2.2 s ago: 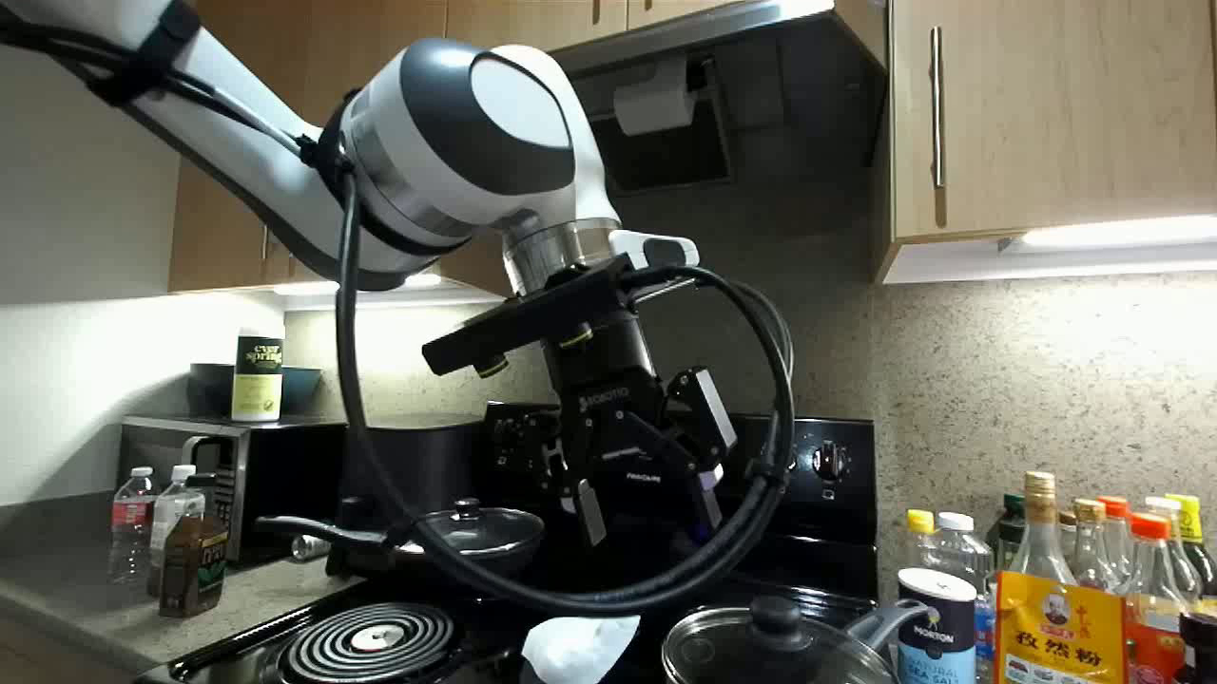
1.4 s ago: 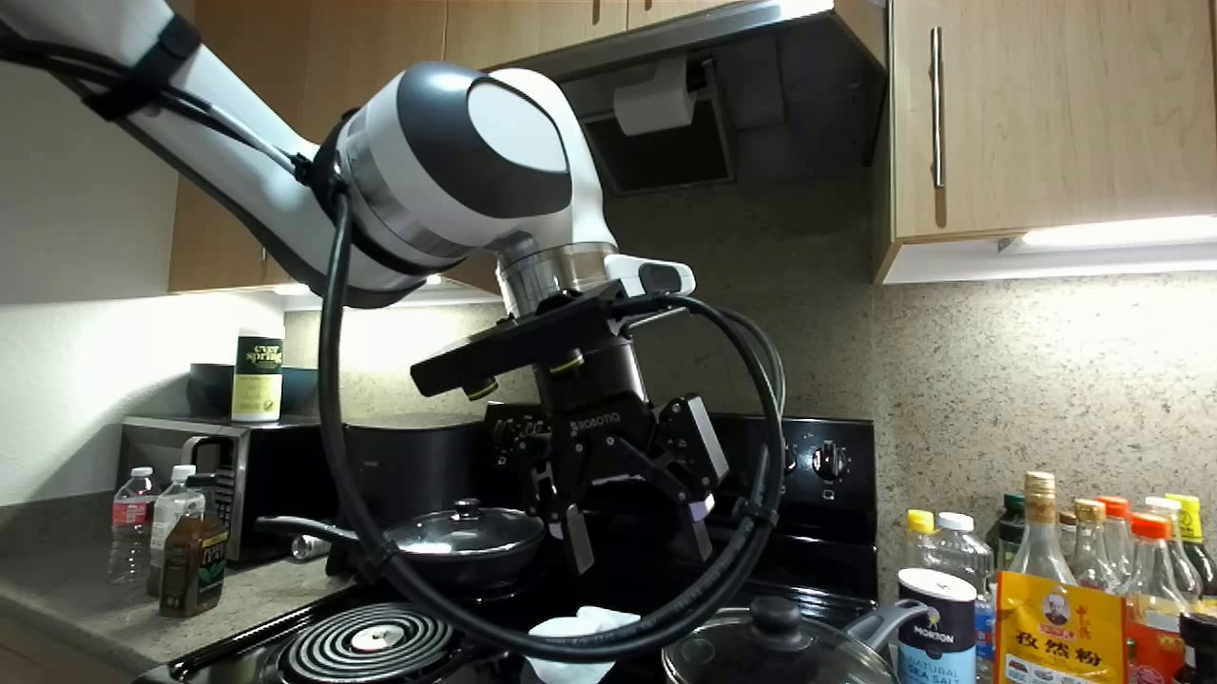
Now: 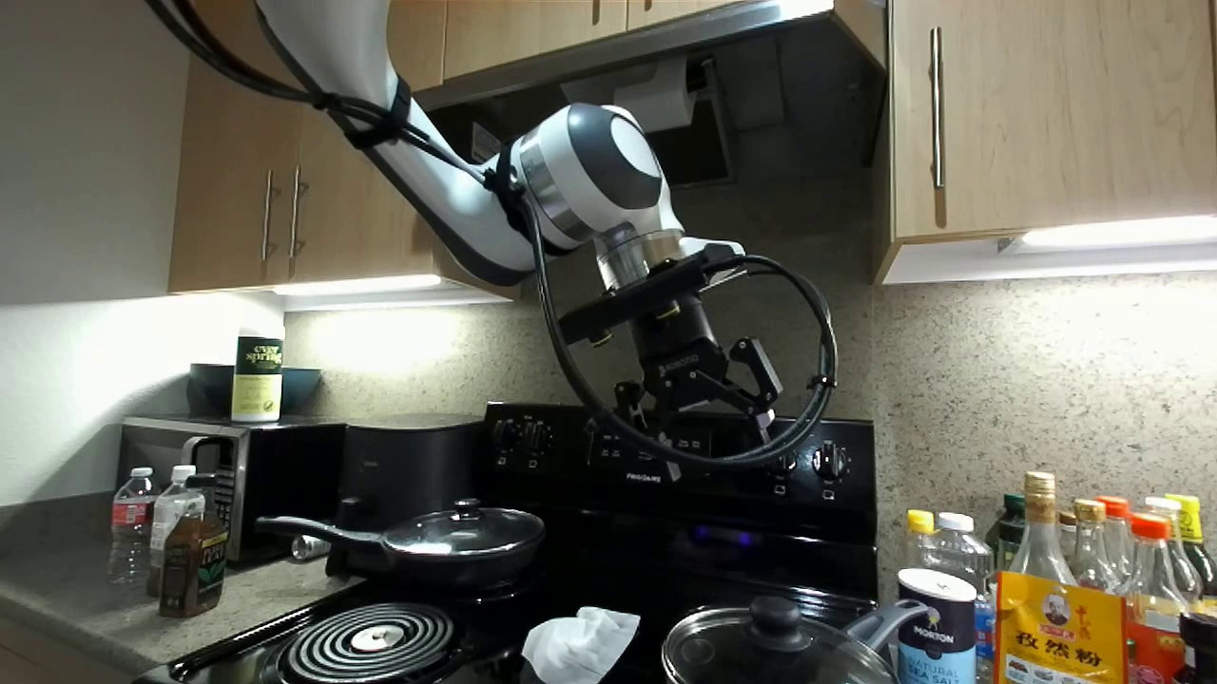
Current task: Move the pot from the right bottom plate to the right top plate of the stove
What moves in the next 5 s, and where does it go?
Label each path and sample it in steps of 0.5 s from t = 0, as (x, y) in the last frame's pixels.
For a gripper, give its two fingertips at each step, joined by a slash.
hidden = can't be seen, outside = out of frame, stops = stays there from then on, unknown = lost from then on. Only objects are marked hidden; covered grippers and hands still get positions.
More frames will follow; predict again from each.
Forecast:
dark saucepan with glass lid: (785, 663) (785, 663) (785, 663) (785, 663) (785, 663) (785, 663) (787, 663) (790, 663) (790, 652) (772, 641) (744, 633)
gripper: (767, 456)/(681, 478) (800, 470)/(719, 487) (790, 516)/(719, 527) (791, 531)/(722, 536) (851, 592)/(777, 590) (874, 606)/(799, 603) (878, 650)/(804, 638) (874, 671)/(833, 663) (875, 657)/(861, 656) (834, 597)/(834, 597) (786, 585)/(786, 585)

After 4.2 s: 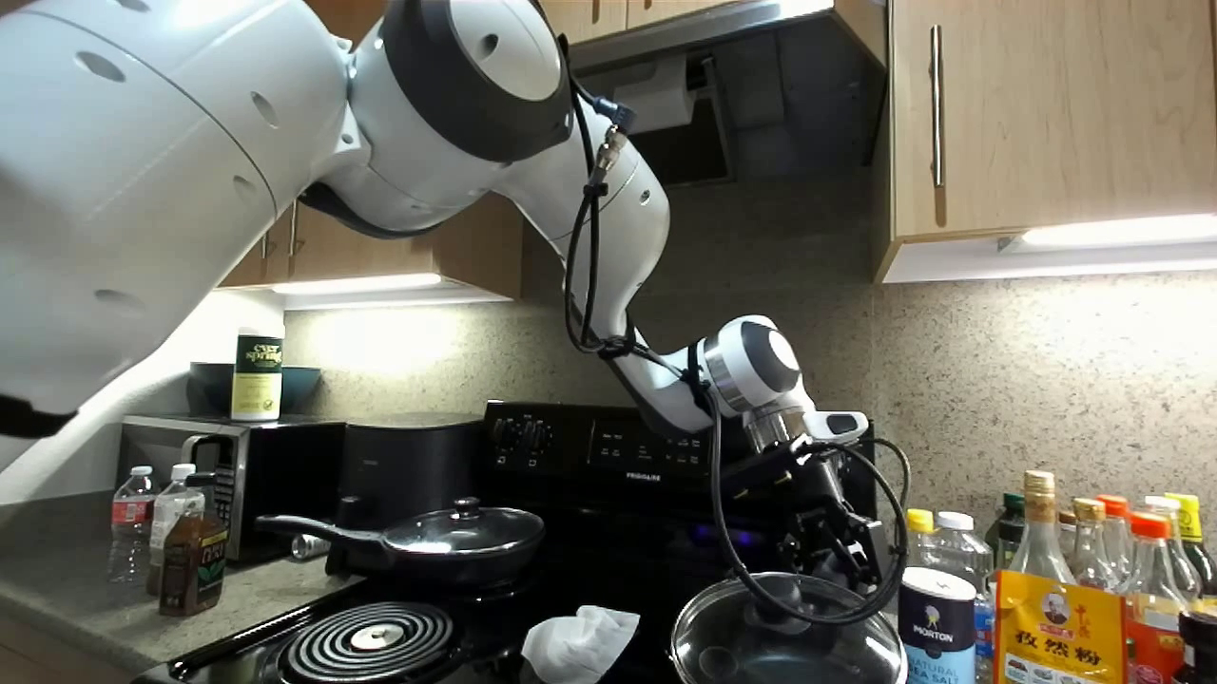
dark saucepan with glass lid: (789, 646) (761, 638) (732, 630) (722, 628) (724, 629) (726, 631) stops
gripper: (863, 623)/(863, 623) (814, 592)/(814, 592) (771, 580)/(771, 580) (771, 580)/(771, 580) (761, 563)/(761, 563) (760, 553)/(752, 557) (769, 550)/(744, 565) (766, 544)/(716, 564) (763, 559)/(708, 576) (754, 586)/(705, 595) (756, 594)/(732, 598)

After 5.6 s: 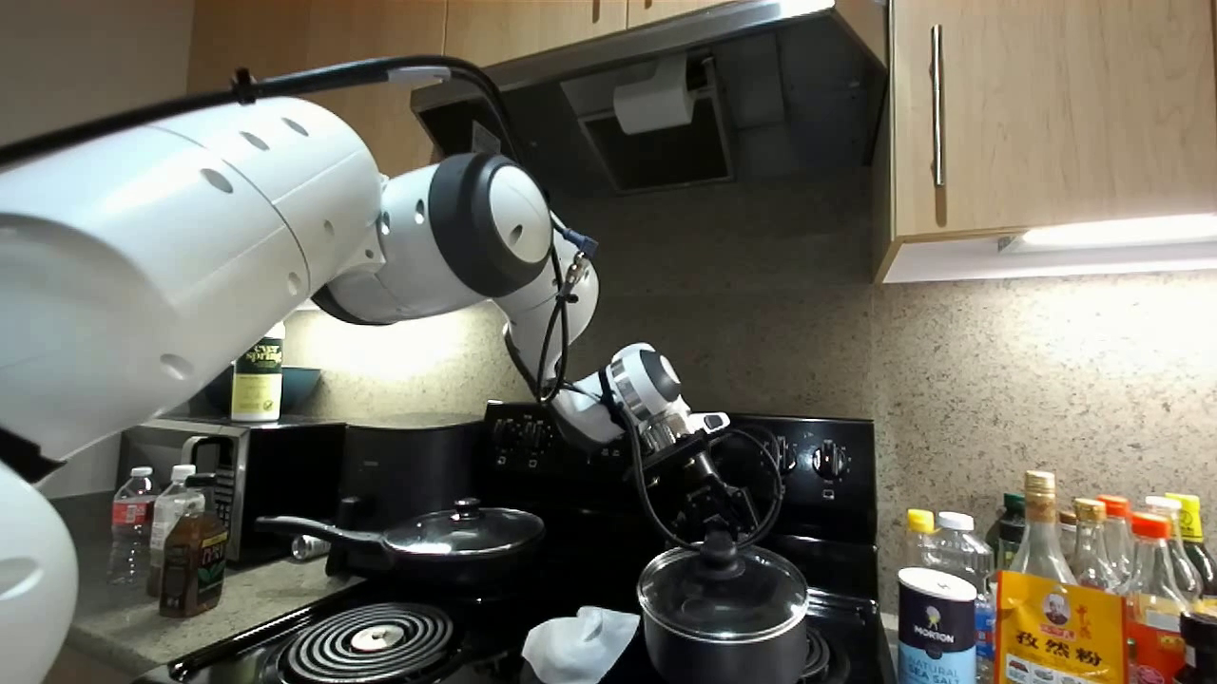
gripper: (743, 565)/(743, 566) (728, 544)/(727, 544) (757, 541)/(736, 556) (786, 528)/(743, 559) (796, 500)/(750, 534) (795, 488)/(748, 529) (792, 490)/(745, 532) (764, 484)/(718, 524) (687, 454)/(643, 495) (668, 470)/(617, 508) (648, 497)/(591, 531)

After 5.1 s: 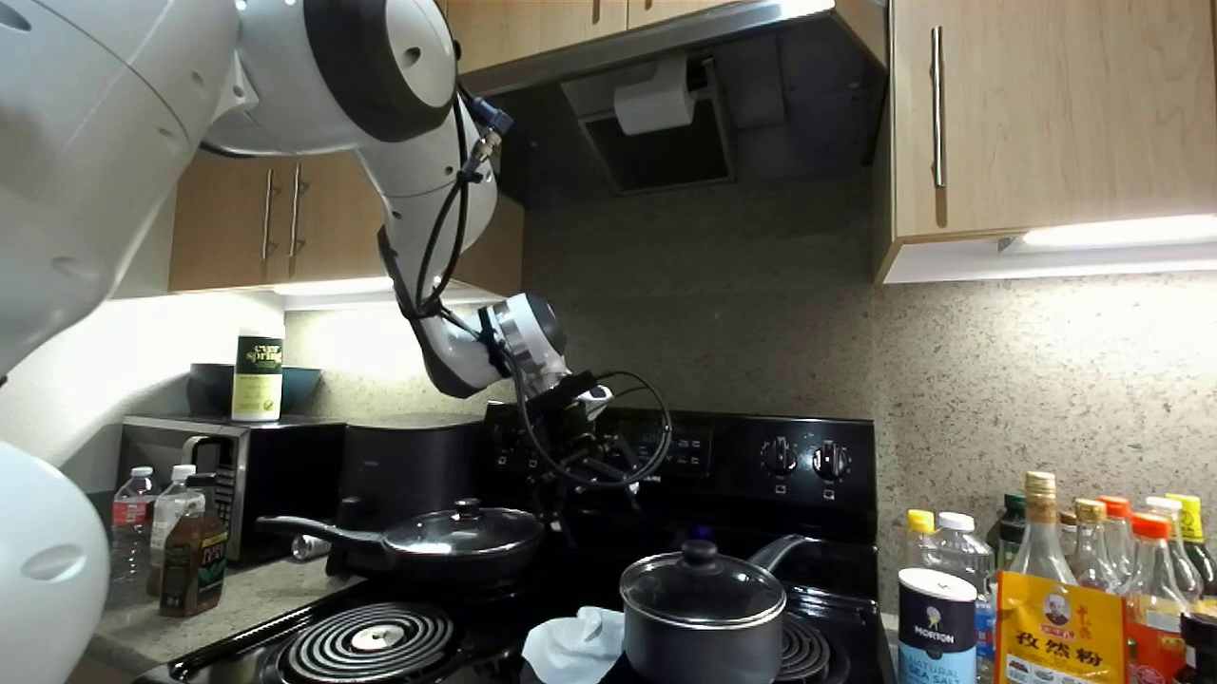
gripper: (640, 509)/(581, 542) (583, 586)/(512, 608) (610, 614)/(542, 632) (634, 615)/(568, 635) (626, 551)/(565, 575) (639, 504)/(576, 537) (651, 566)/(579, 604) (653, 560)/(582, 595) (738, 597)/(659, 621) (745, 651)/(662, 661) (751, 652)/(670, 663)

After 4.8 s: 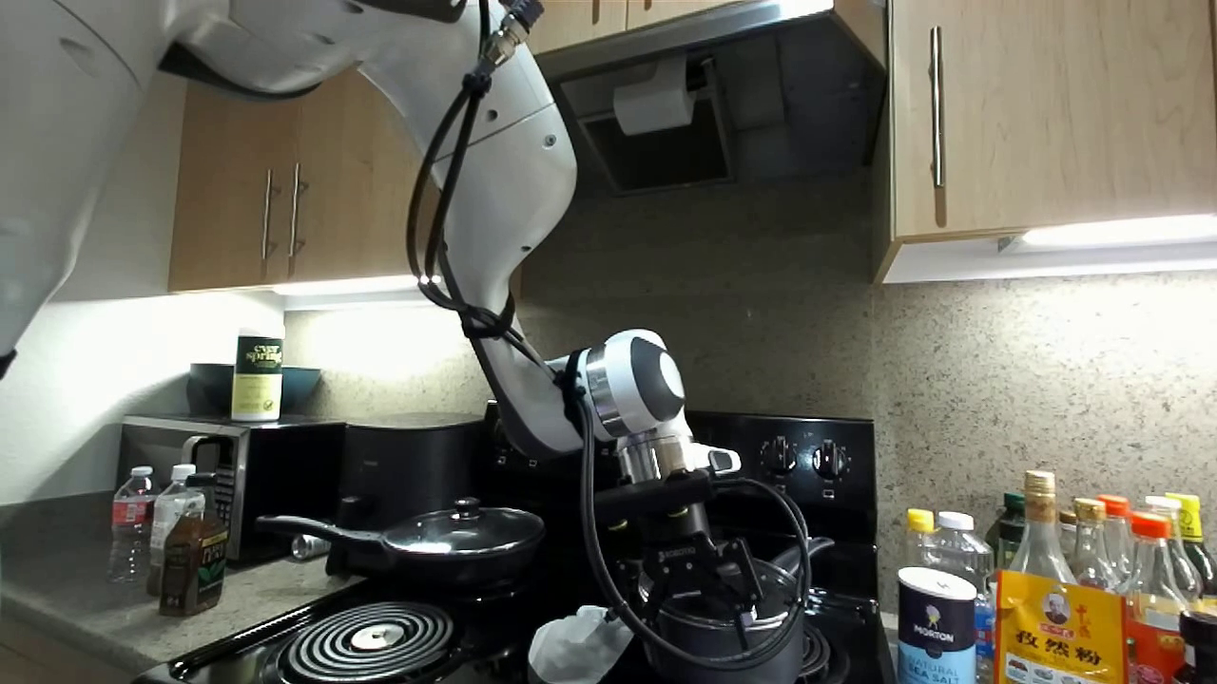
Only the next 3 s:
gripper: (749, 654)/(667, 664) (755, 644)/(676, 655) (761, 623)/(684, 636) (758, 613)/(684, 627) (756, 610)/(683, 622) (739, 568)/(658, 580) (733, 505)/(654, 520)

